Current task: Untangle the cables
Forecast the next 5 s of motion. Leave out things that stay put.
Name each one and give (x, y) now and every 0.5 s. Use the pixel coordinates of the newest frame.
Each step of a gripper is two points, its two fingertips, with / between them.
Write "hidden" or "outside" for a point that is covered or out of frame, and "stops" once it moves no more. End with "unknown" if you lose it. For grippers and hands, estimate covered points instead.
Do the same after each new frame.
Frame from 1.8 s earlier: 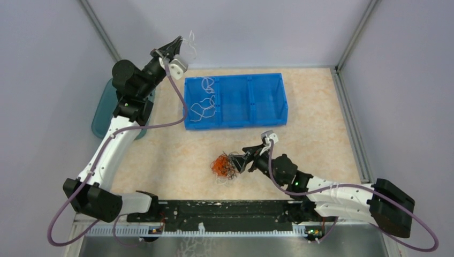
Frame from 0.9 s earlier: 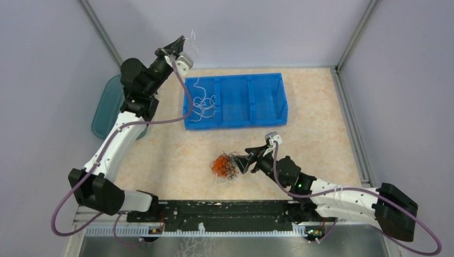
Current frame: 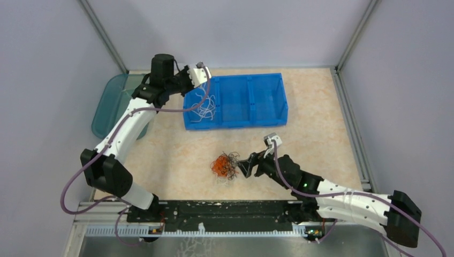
orange and black cable tangle: (224, 167) (224, 167) (224, 167) (223, 167) (223, 167) (224, 164) (231, 156) stops
white cable: (226, 168) (226, 168) (226, 168) (225, 168) (224, 169) (226, 168) (230, 160) (230, 158) (231, 158) (231, 158) (227, 157)
orange cable: (223, 166) (223, 166) (222, 166) (222, 166) (221, 166) (223, 163) (229, 155) stops
black cable: (229, 166) (229, 166) hidden hidden hidden hidden (235, 157) stops
robot's left gripper: (197, 81)/(197, 81) (194, 92)/(194, 92) (193, 80)/(197, 86) (192, 78)/(202, 95) (183, 105)/(193, 122) (185, 126)/(191, 147) (201, 146)/(200, 167) (221, 162)/(216, 178) (224, 167)/(219, 176) (223, 168)/(223, 168) (217, 162)/(217, 162)
robot's right gripper: (236, 162)/(250, 155) (239, 162)/(253, 156) (242, 161)/(257, 156) (236, 163)/(249, 155) (225, 178)/(235, 163) (222, 161)/(225, 159) (228, 145)/(242, 145) (240, 140)/(254, 140) (241, 143)/(254, 143) (240, 145)/(252, 144) (224, 144)/(235, 140)

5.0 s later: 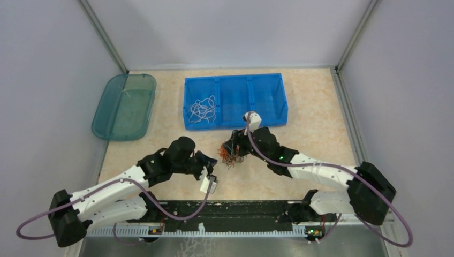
white cable: (226, 157) (221, 155) (211, 120) (173, 55) (209, 88) (224, 111) (208, 91) (203, 89) (203, 96) (204, 103) (205, 103)
robot's left gripper: (217, 162)/(217, 162) (212, 149)/(212, 149) (200, 106)/(200, 106) (151, 3)/(151, 3) (188, 30)/(188, 30) (211, 79)/(211, 79) (195, 62)/(195, 62) (185, 66)/(185, 66) (193, 77)/(193, 77) (200, 92)/(200, 92) (194, 89)/(204, 101)
robot's right gripper: (223, 144)/(234, 141) (219, 161)/(228, 157) (226, 163)/(235, 159) (229, 163)/(239, 160) (227, 159)/(239, 154) (228, 154)/(242, 148) (229, 156)/(243, 149) (232, 154)/(248, 148) (233, 152)/(249, 146) (234, 151)/(250, 146) (236, 150)/(254, 145)

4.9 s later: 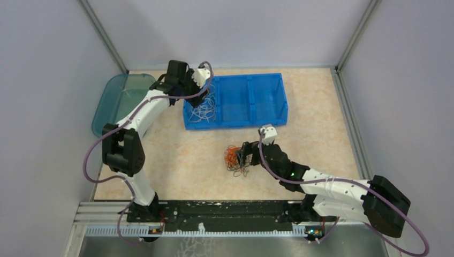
orange and black cable tangle: (236, 158) (236, 158) (229, 162) (226, 162) (227, 162) (227, 162) (227, 162) (222, 160) (222, 147) (222, 150) (212, 153)
orange cable: (233, 156) (233, 156) (226, 160) (224, 161) (225, 160) (225, 160) (225, 159) (221, 157) (220, 144) (220, 147) (211, 148)
black cable: (238, 164) (238, 164) (233, 166) (233, 166) (233, 164) (233, 164) (232, 165) (228, 164) (226, 152) (226, 153) (214, 162)
robot's left gripper: (194, 89)/(204, 101) (191, 85)/(203, 100) (190, 107)/(200, 122) (193, 136)/(199, 151) (215, 148)/(218, 159) (219, 152)/(222, 159) (220, 157)/(220, 157) (218, 150)/(218, 150) (219, 137)/(219, 137) stops
robot's right gripper: (235, 150)/(253, 145) (235, 151)/(253, 147) (227, 154)/(236, 149) (220, 154)/(231, 147) (238, 147)/(252, 142) (246, 150)/(260, 147) (245, 151)/(259, 148) (234, 155)/(247, 149) (218, 154)/(228, 140) (207, 147)/(214, 135) (210, 150)/(216, 141)

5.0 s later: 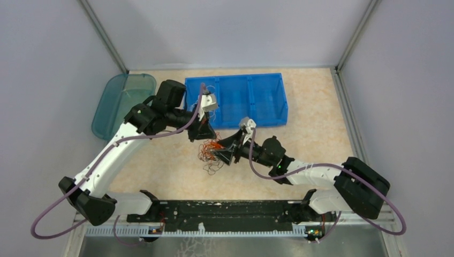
orange and black cable tangle: (211, 153) (215, 152) (218, 153) (225, 158) (226, 134) (189, 111) (227, 160) (202, 157) (210, 158) (215, 163) (211, 163)
orange cable: (211, 148) (214, 147) (216, 147) (220, 145) (217, 115) (192, 98) (218, 142) (204, 145) (210, 146) stops
black cable: (214, 163) (219, 163) (227, 159) (231, 163) (229, 169) (229, 172) stops
robot's left gripper: (217, 137)/(217, 137) (215, 135)/(215, 135) (215, 136)/(215, 136) (213, 119)/(213, 119) (204, 86)/(204, 86) (188, 68)/(188, 68) (202, 109)/(202, 109) (205, 122)/(205, 122) stops
robot's right gripper: (211, 151)/(216, 142) (217, 151)/(222, 143) (207, 142)/(212, 135) (214, 151)/(220, 146) (221, 160)/(227, 155) (223, 164)/(233, 157) (215, 141)/(225, 131) (215, 141)/(223, 134) (211, 141)/(220, 133) (215, 144)/(223, 135) (212, 148)/(220, 140)

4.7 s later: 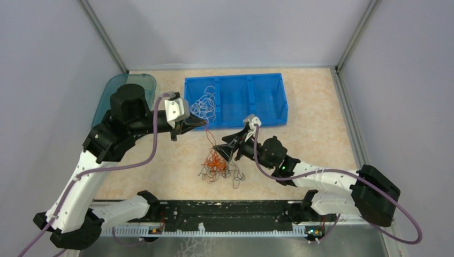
orange and black cable tangle: (214, 167) (208, 160) (201, 153) (207, 153) (215, 165) (215, 170) (211, 169) (209, 174) stops
orange cable: (213, 151) (208, 145) (204, 139) (206, 134) (210, 142) (208, 145) (200, 132) (189, 116) (199, 107) (224, 104) (236, 95)
robot's left gripper: (206, 123)/(206, 123) (207, 120)/(207, 120) (208, 113)/(208, 113) (204, 101)/(204, 101) (199, 104)/(199, 104) (201, 113)/(201, 113) (198, 99)/(198, 99) (162, 54)/(162, 54) (180, 65)/(180, 65) (209, 73)/(209, 73) (233, 67)/(233, 67)
robot's right gripper: (213, 146)/(222, 138) (207, 146)/(215, 139) (198, 145)/(207, 137) (202, 144)/(209, 138) (217, 156)/(224, 150) (214, 154)/(220, 148) (204, 155)/(210, 149) (210, 164)/(217, 159) (210, 154)/(221, 146) (238, 136)/(254, 134) (253, 136)/(269, 137)

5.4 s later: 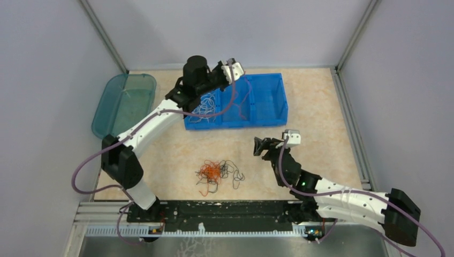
orange and black cable tangle: (211, 175) (211, 175) (210, 175) (209, 175) (209, 175) (210, 174) (210, 174) (210, 166) (209, 166) (208, 165) (207, 157)
orange cable: (240, 98) (235, 103) (232, 106) stops
robot's left gripper: (238, 71)/(238, 71) (234, 75)/(237, 82) (204, 91)/(211, 108) (198, 144)/(200, 160) (197, 148)/(198, 166) (197, 149)/(197, 167) (197, 148)/(198, 167) (202, 144)/(203, 162) (205, 144)/(207, 160) (208, 149)/(208, 150) (208, 138)/(208, 138)
robot's right gripper: (256, 137)/(273, 138) (256, 138)/(272, 139) (232, 153)/(245, 146) (207, 173)/(213, 162) (211, 175)/(214, 165) (211, 171)/(212, 162) (214, 166)/(214, 166) (205, 151)/(205, 151) (199, 140)/(200, 139) (200, 138)/(200, 138) (216, 146)/(222, 132)

